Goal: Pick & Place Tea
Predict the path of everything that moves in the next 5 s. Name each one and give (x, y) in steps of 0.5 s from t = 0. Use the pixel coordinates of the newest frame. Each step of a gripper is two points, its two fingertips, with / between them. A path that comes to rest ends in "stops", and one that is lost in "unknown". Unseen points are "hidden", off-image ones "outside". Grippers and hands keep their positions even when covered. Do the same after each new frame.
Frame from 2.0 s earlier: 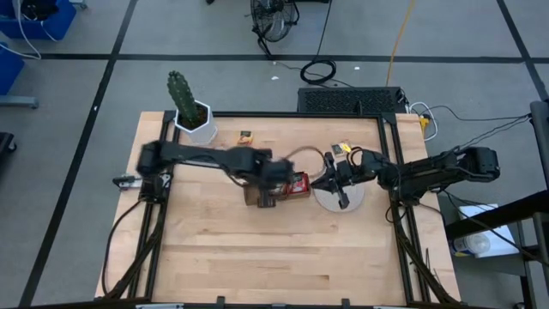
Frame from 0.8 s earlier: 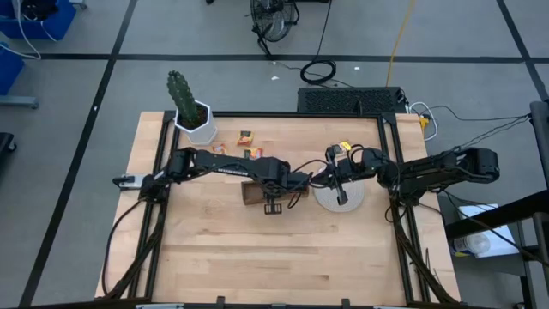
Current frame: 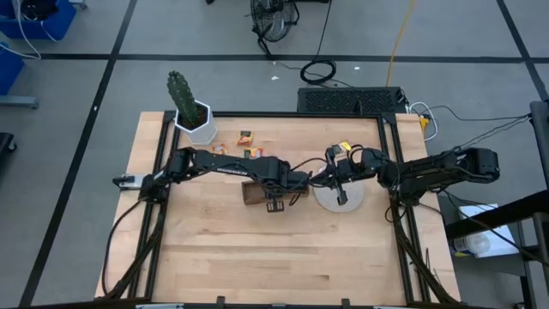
wooden tea box: (275, 190) (275, 190) (274, 187) (274, 185) (276, 184) (278, 183) stops
red tea packet: hidden (297, 185) (296, 182) (295, 179) (297, 179) (299, 178) stops
robot's left gripper: (272, 184)/(272, 189) (269, 170)/(272, 181) (273, 194)/(273, 195) (266, 188)/(266, 189) (270, 187)/(271, 187) (275, 185)/(275, 185) (282, 186)/(282, 186) (278, 186)/(278, 186) stops

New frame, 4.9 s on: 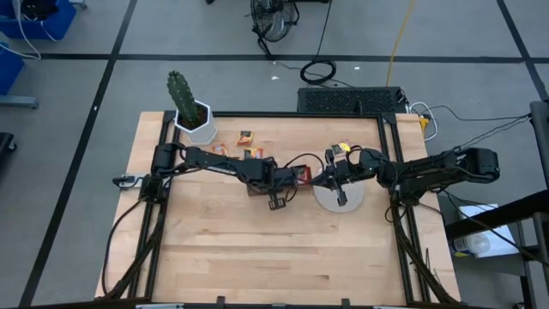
dark green tea packet: (340, 149) (340, 149) (340, 149) hidden (340, 149) (340, 149) hidden hidden hidden (300, 149) (299, 148)
robot's left gripper: (278, 184)/(278, 184) (277, 176)/(277, 176) (282, 174)/(282, 175) (280, 181)/(280, 182) (274, 176)/(274, 180) (272, 179)/(273, 182) (271, 179)/(272, 183) (270, 180)/(271, 183) (282, 161)/(283, 164) (297, 157)/(299, 160) (294, 149)/(296, 152)
robot's right gripper: (309, 182)/(309, 182) (309, 182)/(309, 182) (309, 182)/(309, 182) (320, 162)/(321, 157) (341, 144)/(349, 140) (341, 146)/(343, 136) (346, 161)/(347, 153) (347, 157)/(347, 157) (308, 144)/(308, 144) (296, 149)/(296, 149) (297, 148)/(297, 148)

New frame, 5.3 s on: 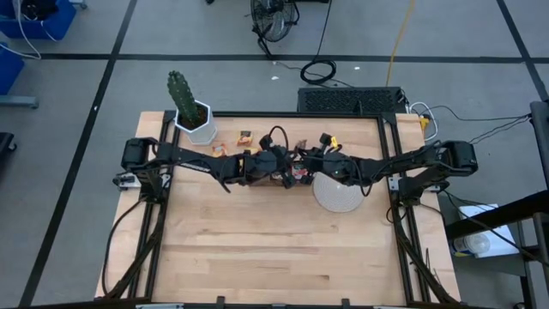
robot's left gripper: (295, 151)/(297, 154) (292, 148)/(295, 151) (293, 149)/(298, 156) (294, 150)/(298, 155) (291, 152)/(291, 152) (280, 167)/(280, 167) (268, 179)/(268, 179) (276, 177)/(276, 177) (271, 177)/(271, 177) (277, 172)/(276, 177) (280, 168)/(277, 180)
robot's right gripper: (297, 148)/(297, 148) (297, 147)/(297, 147) (296, 148)/(296, 148) (295, 149)/(295, 149) (295, 150)/(295, 150) (293, 161)/(296, 153) (302, 149)/(310, 133) (306, 148)/(314, 132) (306, 151)/(313, 135) stops

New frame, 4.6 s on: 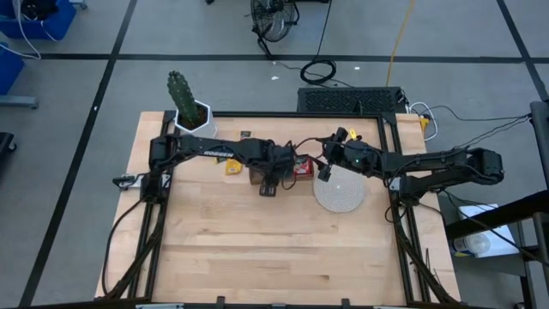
wooden tea box: (280, 170) (281, 170) (281, 171) (282, 174) (282, 179) (283, 184) (283, 184) (281, 188) (280, 194) stops
red tea packet: (301, 166) (301, 166) (301, 166) (302, 168) (302, 171) (300, 173) (300, 173) (299, 178) (300, 189) stops
dark green tea packet: hidden hidden (280, 167) (280, 171) (281, 176) (281, 181) (281, 181) (279, 185) (279, 192) stops
dark green tea packet: hidden hidden (280, 169) (280, 173) (281, 178) (281, 183) (281, 183) (279, 187) (279, 193) stops
robot's left gripper: (277, 172)/(276, 181) (278, 161)/(276, 173) (277, 143)/(277, 151) (272, 156)/(272, 156) (276, 170)/(276, 170) (273, 163)/(273, 163) (281, 146)/(281, 146) (275, 147)/(275, 147) (274, 148)/(274, 148) (239, 137)/(242, 144) (226, 156)/(232, 163)
robot's right gripper: (308, 153)/(315, 139) (308, 153)/(314, 138) (308, 153)/(315, 139) (308, 154)/(315, 140) (308, 156)/(314, 141) (316, 147)/(324, 134) (311, 148)/(311, 148) (295, 160)/(295, 160) (298, 179)/(298, 179) (302, 156)/(302, 153) (312, 148)/(314, 136)

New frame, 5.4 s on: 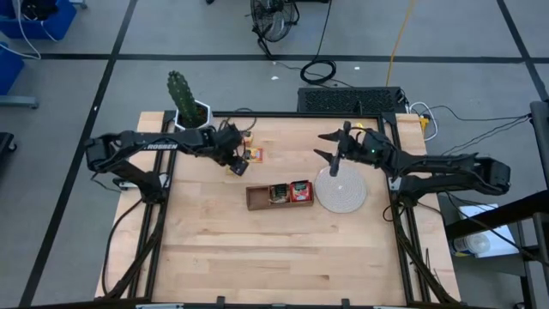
yellow tea packet: (234, 166) (234, 166) (233, 167) (229, 169) (226, 168) hidden hidden (257, 187) (255, 190) (258, 188) (263, 189)
robot's left gripper: (235, 160)/(242, 165) (233, 161)/(241, 166) (235, 165)/(242, 170) (226, 165)/(234, 170) (231, 167)/(231, 167) (253, 168)/(253, 168) (256, 173)/(256, 173) (255, 181)/(255, 181) (251, 187)/(251, 187) (256, 187)/(256, 187) (260, 190)/(260, 190)

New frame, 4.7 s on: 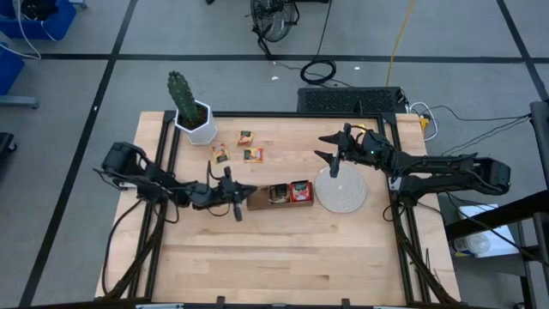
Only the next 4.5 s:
robot's left gripper: (258, 188)/(258, 188) (260, 190)/(260, 190) (257, 182)/(260, 189) (254, 170)/(259, 181) (262, 171)/(263, 180) (262, 176)/(263, 184) (263, 179)/(263, 184) (263, 181)/(263, 181) (264, 184)/(264, 184) (258, 188)/(258, 188)

